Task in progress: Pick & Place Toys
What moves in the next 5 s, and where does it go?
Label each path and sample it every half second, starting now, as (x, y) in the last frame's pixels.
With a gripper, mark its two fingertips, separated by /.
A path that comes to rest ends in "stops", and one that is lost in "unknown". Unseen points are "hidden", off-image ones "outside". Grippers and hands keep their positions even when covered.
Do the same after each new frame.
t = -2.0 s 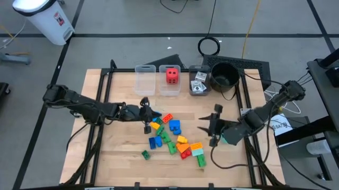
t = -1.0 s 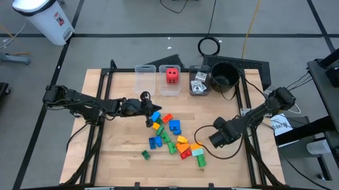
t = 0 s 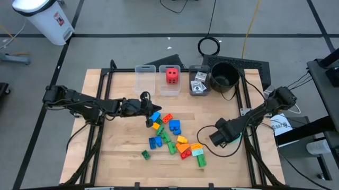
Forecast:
turquoise foam die: (233, 135) (198, 126) (174, 98) (167, 82) (170, 83) (171, 85) (169, 87) stops
orange rectangular brick: (197, 146) (197, 146) (197, 146) (197, 146) (197, 146) (197, 146) (197, 146) (197, 146) (197, 146) (196, 144) (194, 136)
light blue brick: (198, 152) (198, 152) (198, 152) (198, 152) (198, 152) (198, 152) (198, 152) (198, 152) (198, 152) (197, 150) (195, 142)
green arch brick: (201, 160) (201, 160) (201, 160) (201, 160) (201, 160) (201, 160) (201, 160) (201, 160) (201, 160) (200, 159) (195, 151)
robot's left gripper: (162, 107)/(162, 108) (162, 107)/(162, 108) (156, 103)/(157, 104) (151, 99)/(152, 100) stops
robot's right gripper: (232, 137)/(236, 133) (202, 126)/(203, 126) (180, 100)/(180, 100) (172, 85)/(172, 85) (175, 86)/(175, 86) (175, 87)/(176, 84) (177, 91)/(180, 84) (190, 127)/(190, 120) (203, 160)/(200, 152) (205, 164)/(202, 158) (193, 148)/(192, 141)

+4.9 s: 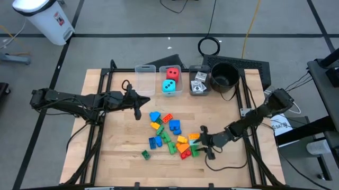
orange rectangular brick: (194, 136) (194, 136) (194, 136) (191, 131) (188, 121) (185, 109) (184, 101) (184, 100) (175, 92) (156, 79) (143, 74)
robot's left gripper: (150, 98)/(151, 99) (149, 96)/(152, 101) (153, 98)/(157, 106) (155, 98)/(159, 105) (165, 98)/(168, 105) (176, 98)/(179, 104) (180, 97)/(183, 104) (181, 99)/(182, 102) (176, 90)/(177, 93) (152, 76)/(154, 79) (140, 73)/(143, 74)
robot's right gripper: (194, 150)/(193, 144) (196, 139)/(195, 131) (197, 138)/(196, 131) (194, 135)/(193, 132) (188, 113)/(189, 109) (186, 103)/(187, 100) (186, 103)/(187, 99) (186, 103)/(187, 99) (187, 103)/(189, 98) (195, 103)/(197, 98) (195, 102)/(198, 97)

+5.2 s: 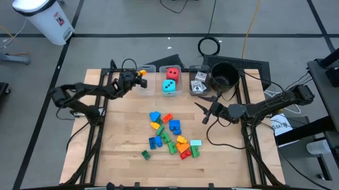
orange rectangular brick: (142, 73) (146, 76) (150, 74) stops
light blue brick: (196, 142) (196, 142) (196, 142) (196, 142) (196, 142) (193, 132) (187, 116) (183, 105) (183, 104) (180, 98) (177, 90)
robot's left gripper: (140, 73)/(143, 74) (139, 73)/(145, 74) (141, 70)/(149, 74) (147, 80)/(153, 85) (148, 82)/(154, 87) (149, 82)/(155, 87) (153, 84)/(159, 90) (170, 95)/(172, 102) (182, 101)/(184, 109) (181, 102)/(182, 103) (161, 82)/(162, 83)
robot's right gripper: (195, 102)/(198, 97) (195, 101)/(198, 96) (193, 109)/(194, 104) (196, 140)/(194, 130) (199, 148)/(198, 140) (198, 142)/(197, 138) (190, 118)/(190, 114) (185, 105)/(186, 102) (185, 106)/(186, 103) (185, 106)/(186, 102) (188, 108)/(190, 102)

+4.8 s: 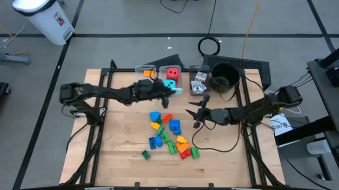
light blue brick: (177, 90) hidden hidden (143, 73) stops
green arch brick: (195, 153) (195, 153) (195, 153) (195, 153) (195, 153) (195, 152) (195, 152) (195, 152) (198, 138) (201, 127) (199, 126)
robot's left gripper: (175, 90)/(176, 92) (143, 75)/(145, 76) (140, 74)/(141, 74) (135, 71)/(141, 73) (138, 70)/(146, 76) (143, 85)/(148, 90) (143, 90)/(148, 95) (144, 91)/(148, 96) (142, 88)/(147, 93) stops
robot's right gripper: (186, 108)/(188, 102) (189, 108)/(191, 102) (189, 108)/(191, 102) (189, 108)/(191, 102) (189, 108)/(191, 102) (186, 117)/(187, 110) (197, 166)/(189, 154) (200, 166)/(197, 155) (200, 142)/(200, 131) (200, 133)/(203, 124) (197, 129)/(200, 122)

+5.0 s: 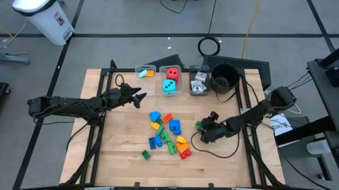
green arch brick: (199, 126) (192, 126) (185, 123) (183, 116) (183, 112) (182, 110) (170, 96) (150, 82) (140, 79) (140, 80) (140, 82)
robot's left gripper: (142, 88)/(147, 93) (141, 88)/(147, 93) (152, 97)/(154, 103) (172, 107)/(174, 114) (182, 108)/(184, 115) (183, 108)/(185, 112) (174, 93)/(176, 97) (144, 80)/(149, 82) (139, 79)/(144, 80) (136, 76)/(145, 79) (141, 73)/(148, 77)
robot's right gripper: (198, 129)/(200, 122) (191, 133)/(191, 130) (182, 125)/(182, 121) (179, 113)/(179, 109) (179, 113)/(179, 110) (179, 113)/(180, 109) (181, 117)/(184, 109) (187, 119)/(190, 111) (187, 116)/(189, 108) stops

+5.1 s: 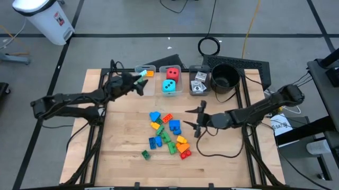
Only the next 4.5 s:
small blue rounded brick: (177, 132) (177, 132) (179, 134) (179, 134) (179, 133) (179, 133) (179, 134) (177, 128) (176, 124) (175, 123)
robot's left gripper: (142, 76)/(148, 80) (147, 84)/(152, 89) (147, 85)/(152, 90) (148, 86)/(153, 91) (148, 86)/(153, 91) (147, 86)/(153, 91) (147, 86)/(153, 91) (151, 90)/(155, 96) (157, 106)/(157, 115) (172, 115)/(171, 126)
robot's right gripper: (183, 119)/(185, 112) (174, 128)/(175, 118) (177, 129)/(177, 120) (176, 129)/(176, 121) (181, 135)/(180, 127) (179, 138)/(177, 131) (179, 136)/(178, 132) (179, 131)/(178, 129) (177, 125)/(177, 122) (176, 124)/(176, 122)

